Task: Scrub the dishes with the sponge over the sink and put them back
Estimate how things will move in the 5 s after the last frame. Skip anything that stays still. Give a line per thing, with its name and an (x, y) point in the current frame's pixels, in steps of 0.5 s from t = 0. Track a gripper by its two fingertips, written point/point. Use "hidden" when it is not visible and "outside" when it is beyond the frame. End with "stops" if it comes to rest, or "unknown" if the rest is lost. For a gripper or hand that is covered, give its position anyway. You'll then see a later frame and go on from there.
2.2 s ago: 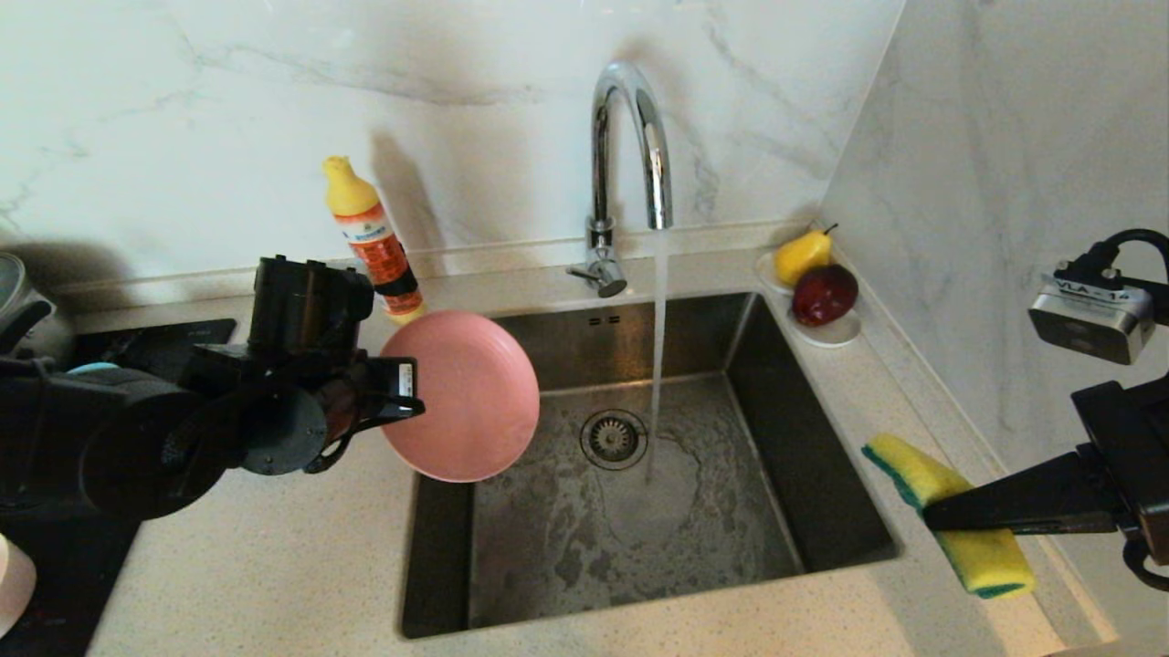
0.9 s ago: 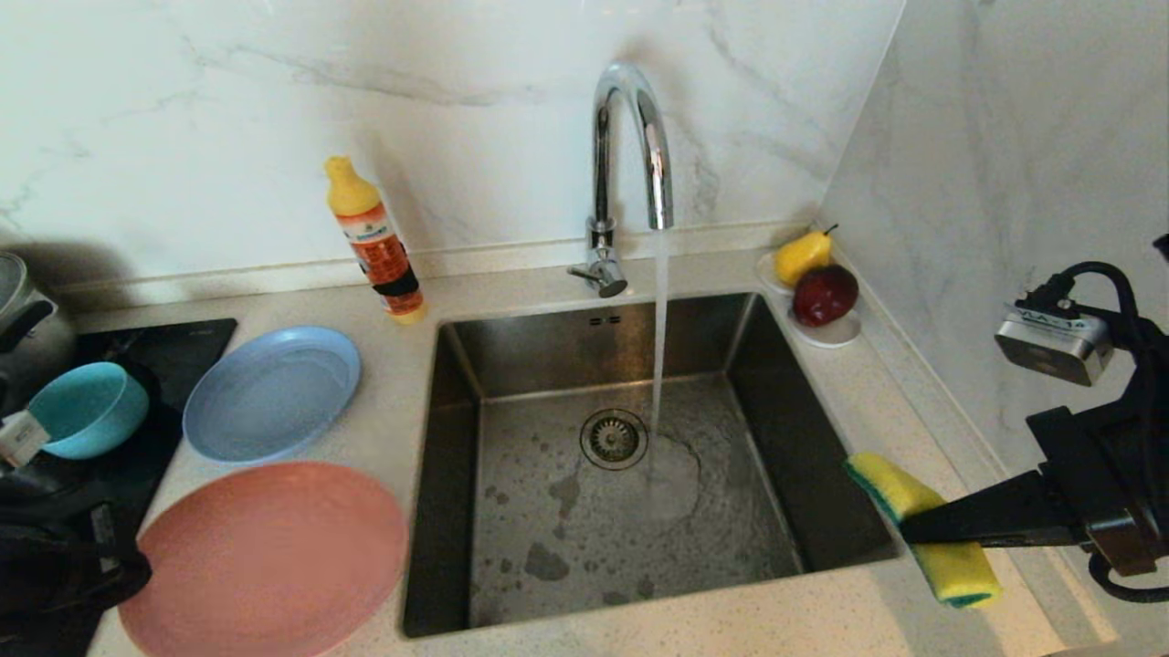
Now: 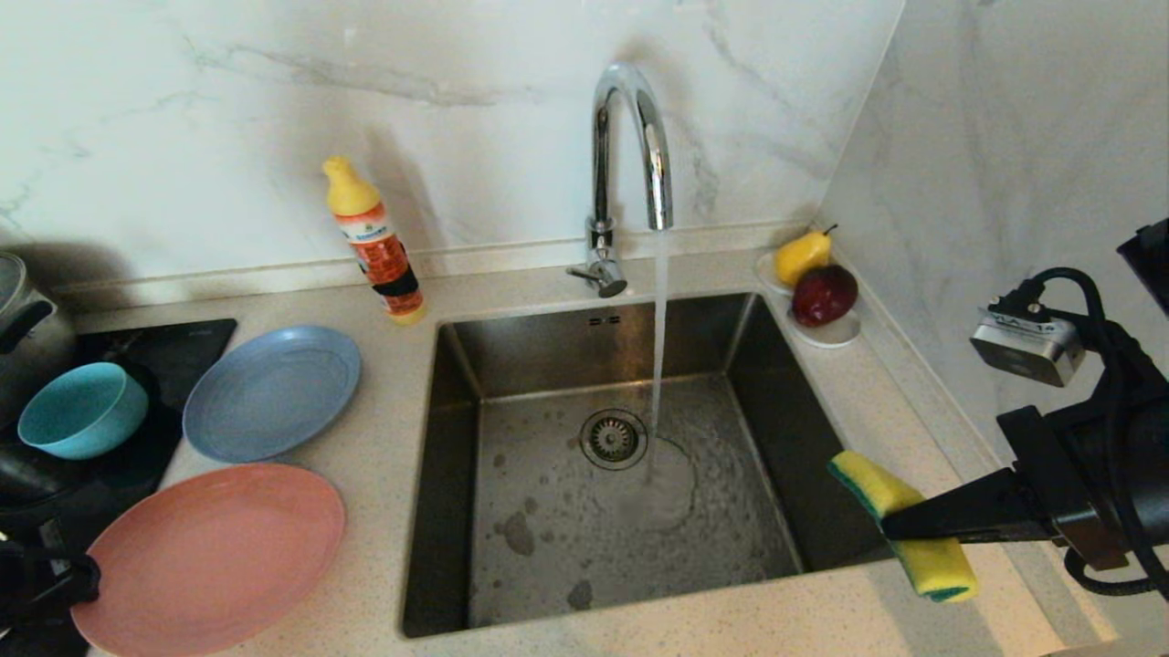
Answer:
yellow and green sponge: (904, 527) (900, 531) (891, 533) (886, 532) (887, 531) (886, 533) (889, 533) (901, 538) (917, 544) (947, 549) (977, 553)
robot's left gripper: (85, 599)/(86, 598) (79, 605)/(80, 604) (71, 598)/(97, 582) (50, 574)/(120, 528) (86, 405)/(88, 404) (209, 322)/(210, 322) (29, 473)/(31, 474) outside outside stops
robot's right gripper: (894, 525)/(895, 525) (889, 529)/(890, 530) (881, 533)/(882, 533) (873, 532)/(874, 533) (877, 530)/(879, 530) (876, 532)/(877, 533) (879, 532)/(880, 533) (890, 539)/(891, 540) (905, 545)/(906, 545) (931, 550)/(932, 550) (971, 554)/(973, 554)

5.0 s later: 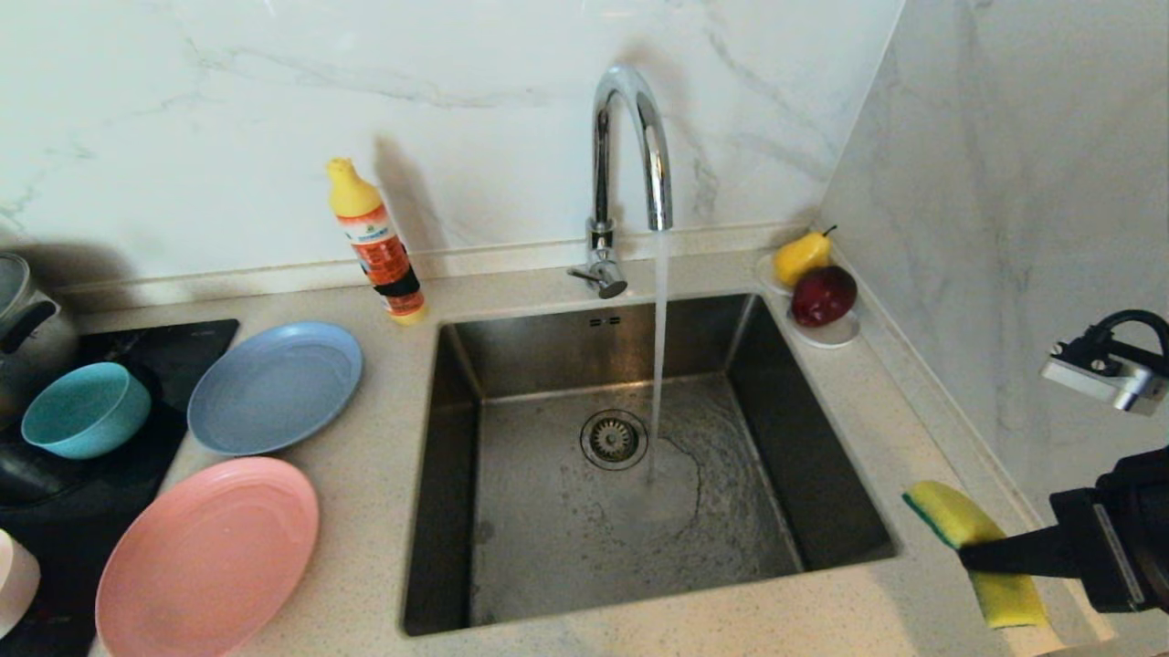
yellow and green sponge: (977, 553) (1000, 559) (980, 564) (958, 558) (941, 548) (932, 525) (922, 502) stops
robot's right gripper: (971, 554)/(973, 554) (1003, 572)/(1005, 572) (977, 568)/(979, 567) (961, 558)/(963, 558) (940, 550)/(942, 550) (930, 532)/(932, 532) (925, 510)/(927, 510) (924, 504)/(926, 504) (902, 502)/(954, 501) (888, 498)/(970, 500) (872, 495)/(963, 509)

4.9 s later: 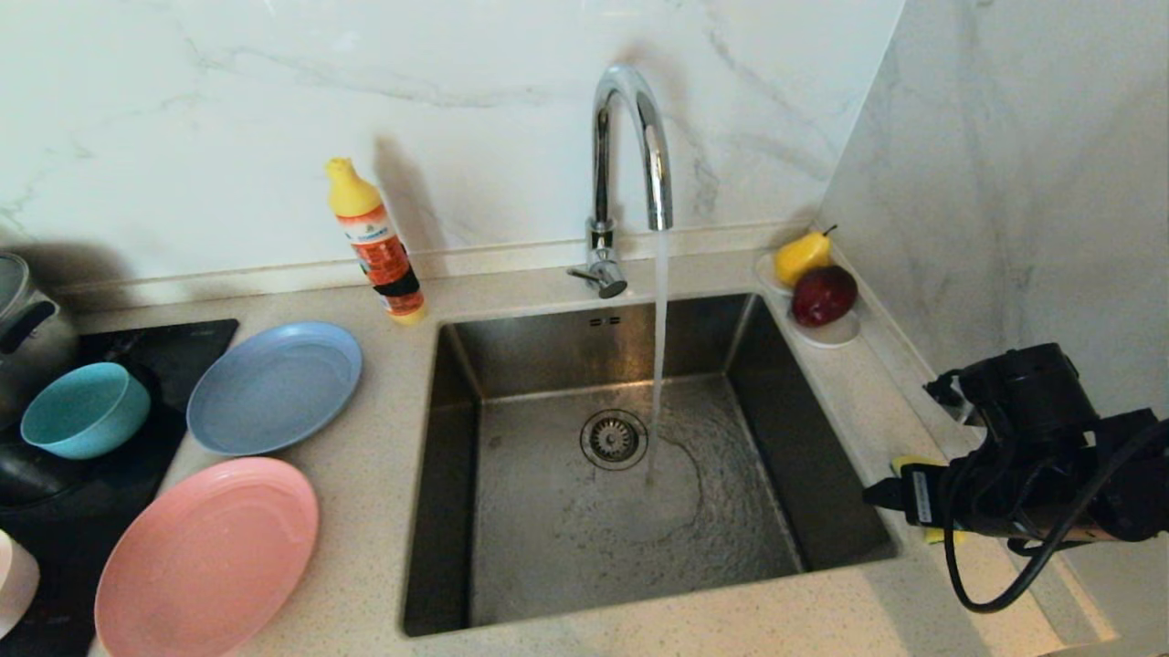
robot's right gripper: (873, 496)/(963, 508) (864, 497)/(956, 513) (854, 497)/(945, 514) (848, 499)/(938, 514) (859, 486)/(952, 501) (906, 453)/(986, 455) (1006, 438)/(1008, 437) (1165, 611)/(1167, 610) outside outside outside

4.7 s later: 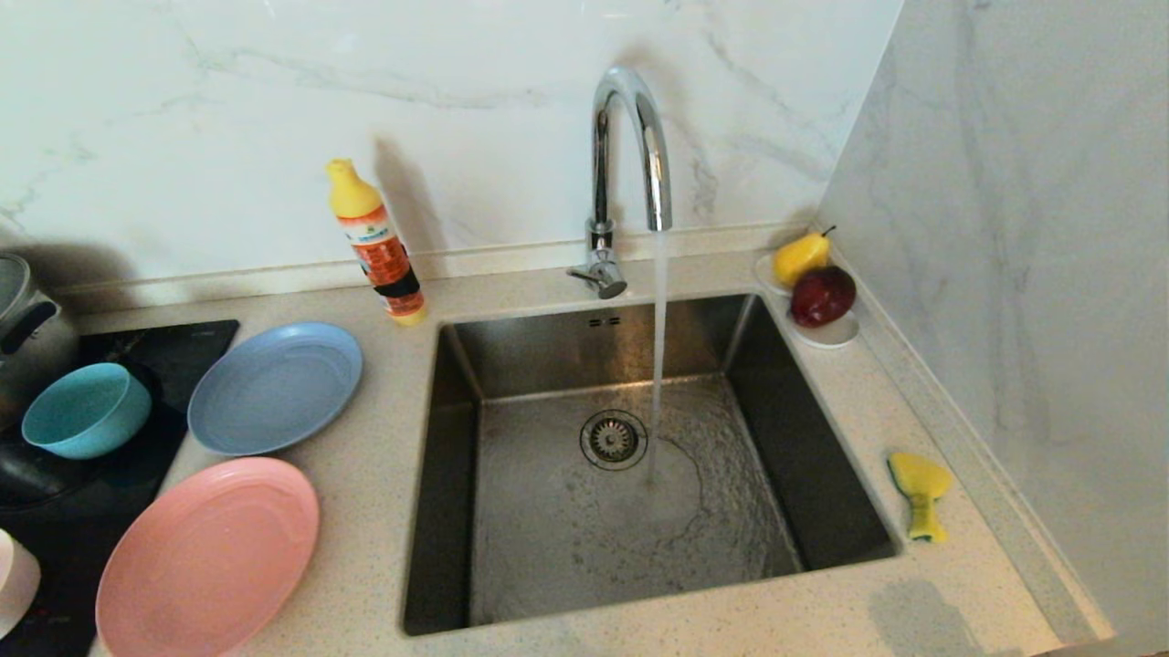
robot's left gripper: outside outside outside (45, 406)/(46, 406) (432, 274)/(432, 274) (545, 302)/(545, 302) (570, 328)/(570, 328) (569, 302)/(569, 302) (575, 278)/(575, 278) (578, 270)/(579, 270) (576, 261)/(577, 261)

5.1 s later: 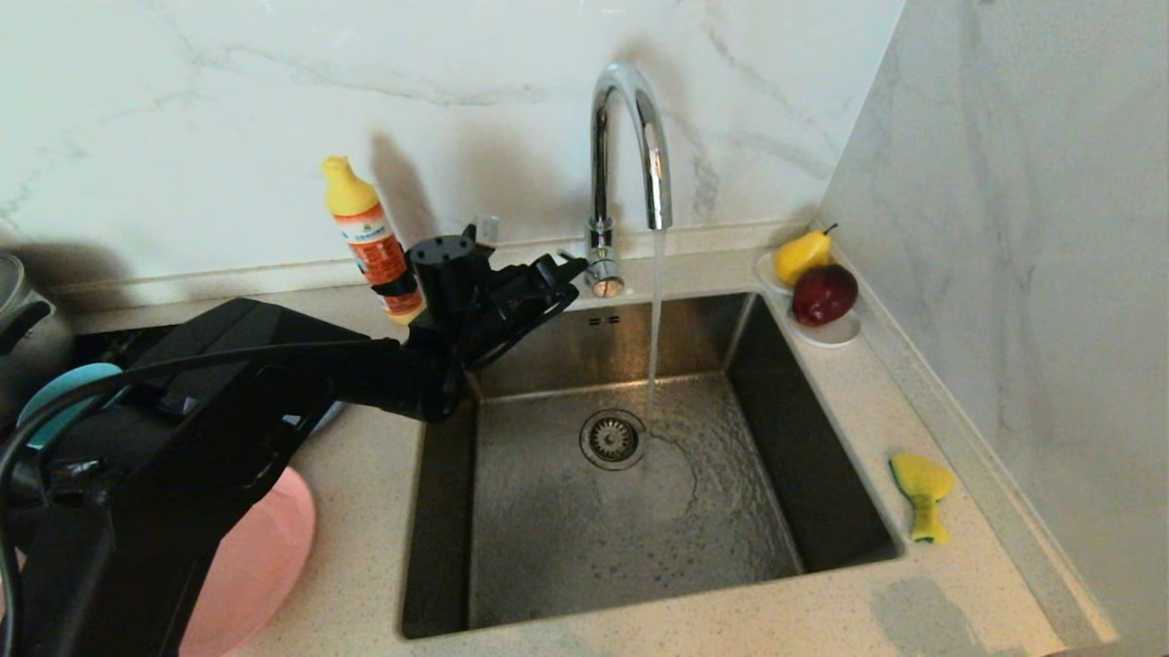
robot's left gripper: (575, 261)/(575, 261) (562, 255)/(562, 254) (539, 241)/(539, 241) (357, 214)/(358, 213) outside outside (73, 372)/(80, 369) (107, 430)/(169, 398) (140, 450)/(212, 401) (165, 442)/(232, 385) (176, 436)/(241, 379)

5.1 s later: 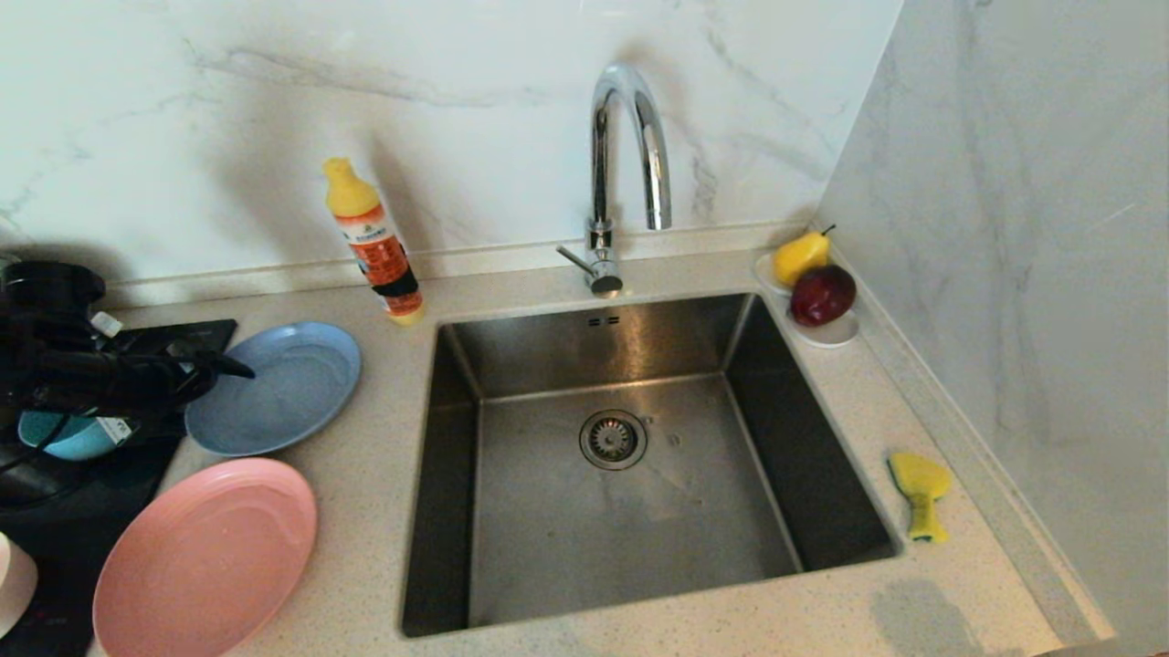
blue plate: (274, 389) (274, 389) (283, 379) (294, 367) (275, 355) (250, 350) (222, 392) (194, 458) (166, 524) (173, 522) (179, 519)
robot's left gripper: (181, 432)/(245, 376) (198, 417)/(262, 362) (194, 420)/(263, 368) (214, 407)/(244, 385) (201, 394)/(202, 394) (160, 364)/(161, 363) (87, 394)/(88, 394) (54, 511)/(56, 510) (35, 546)/(37, 545) (77, 546)/(78, 545) (83, 561)/(84, 560)

